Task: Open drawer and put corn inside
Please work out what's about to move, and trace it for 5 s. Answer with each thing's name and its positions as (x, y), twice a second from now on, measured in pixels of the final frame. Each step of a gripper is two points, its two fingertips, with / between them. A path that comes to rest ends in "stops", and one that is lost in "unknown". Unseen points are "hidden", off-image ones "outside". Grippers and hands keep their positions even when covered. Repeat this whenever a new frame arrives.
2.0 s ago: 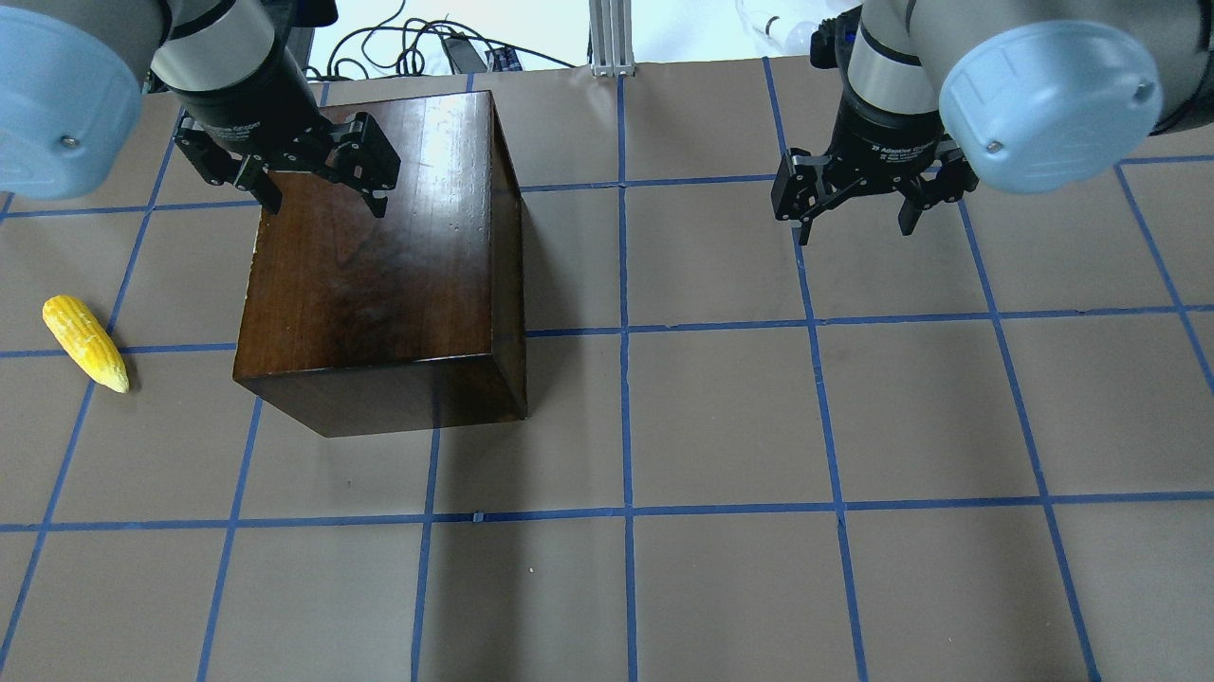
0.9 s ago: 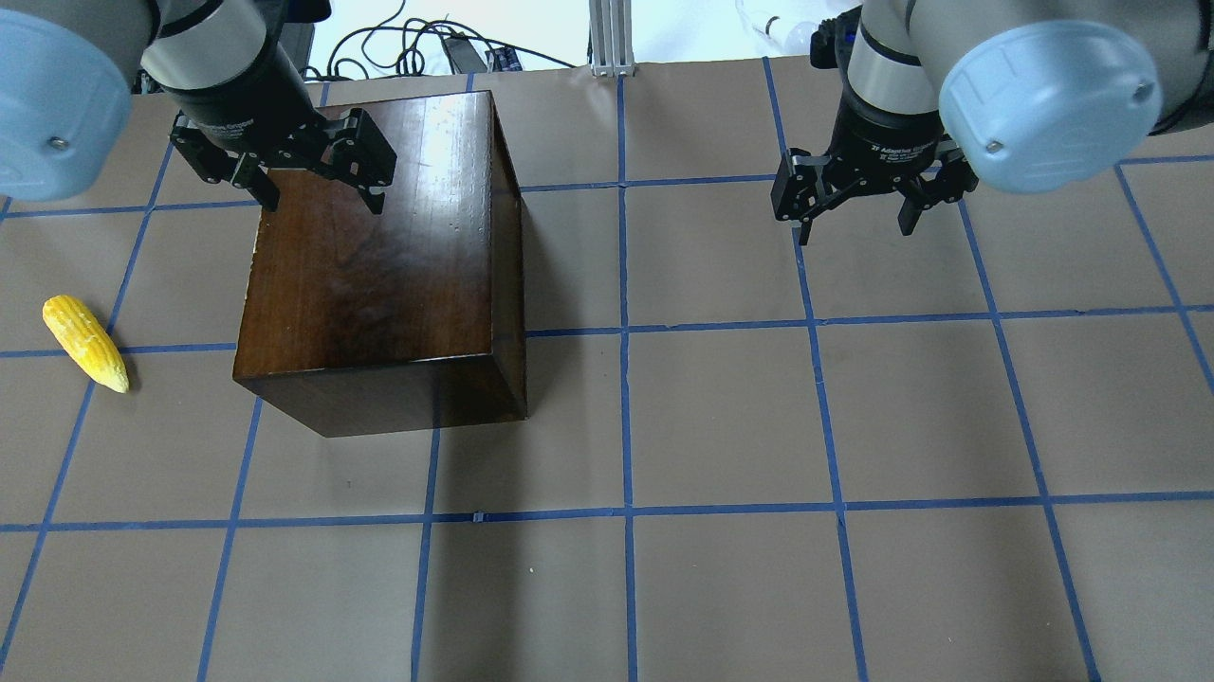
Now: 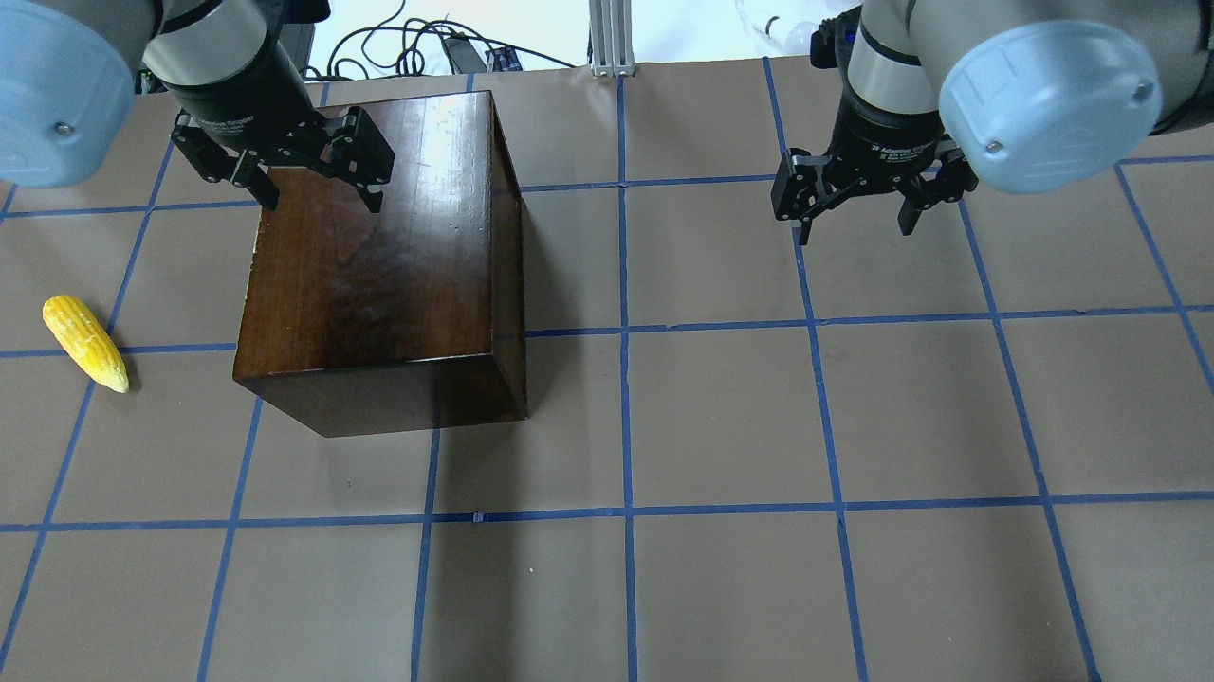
robot's left gripper: (278, 202)/(372, 203) (196, 202)/(282, 202) (134, 228)/(205, 226) (134, 249)/(197, 240) (150, 257)/(210, 248) (172, 276)/(231, 265) (194, 284)/(249, 270) (201, 287)/(255, 273) (210, 289)/(263, 272) (217, 293)/(269, 276) (224, 292)/(274, 274)

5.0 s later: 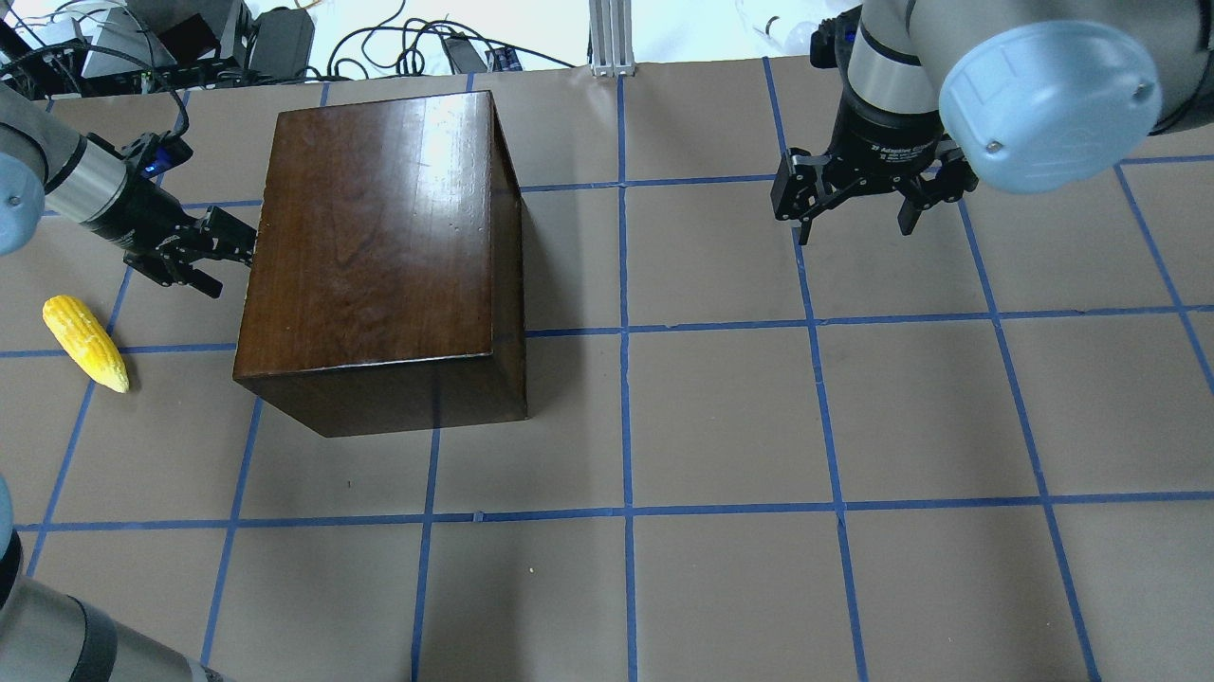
wooden drawer with pale interior: hidden hidden (342, 265) (321, 268) (289, 272) (260, 275) (251, 277) stops
robot's left gripper: (224, 292)/(274, 274) (219, 286)/(271, 268) (209, 286)/(261, 267) (187, 291)/(240, 272) (152, 299)/(206, 281) (122, 305)/(177, 289) (111, 306)/(167, 291) (91, 300)/(150, 287) (27, 280)/(94, 269) outside/(49, 286) (10, 320)/(74, 306)

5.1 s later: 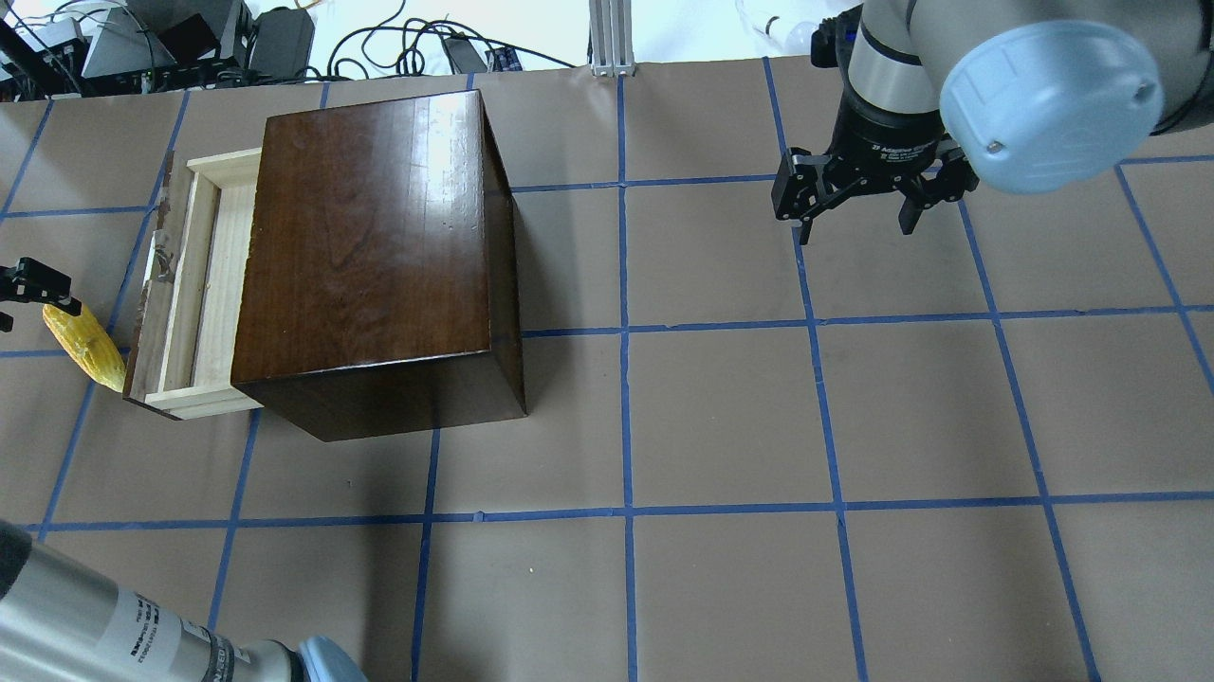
yellow corn cob: (85, 343) (85, 343) (85, 343) (75, 340) (63, 336) (52, 328) (45, 282) (61, 244) (145, 235) (168, 247) (185, 253)
robot's left gripper: (16, 326)/(78, 311) (38, 339)/(97, 322) (58, 343)/(113, 326) (71, 339)/(108, 328) (76, 330)/(94, 326) (52, 318)/(71, 315) (23, 271)/(44, 270) (71, 220)/(94, 221) (154, 218)/(176, 219) (174, 232)/(196, 230) (190, 239)/(212, 236)

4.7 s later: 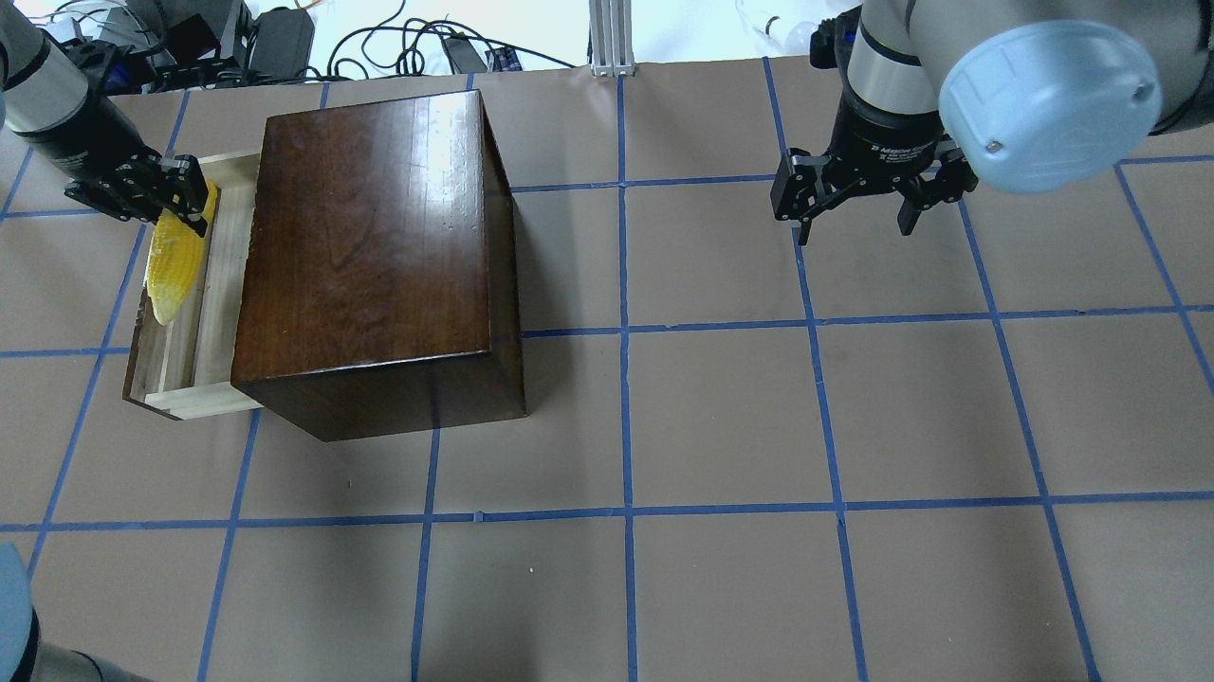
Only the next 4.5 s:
yellow corn cob: (180, 250) (189, 255) (206, 262) (223, 268) (237, 273) stops
robot's left gripper: (183, 235)/(206, 232) (193, 242)/(214, 239) (198, 245)/(218, 243) (176, 242)/(231, 235) (155, 228)/(227, 219) (161, 200)/(244, 190) (248, 189)/(340, 183) (300, 197)/(397, 197) (291, 201)/(388, 199) (278, 206)/(376, 202)

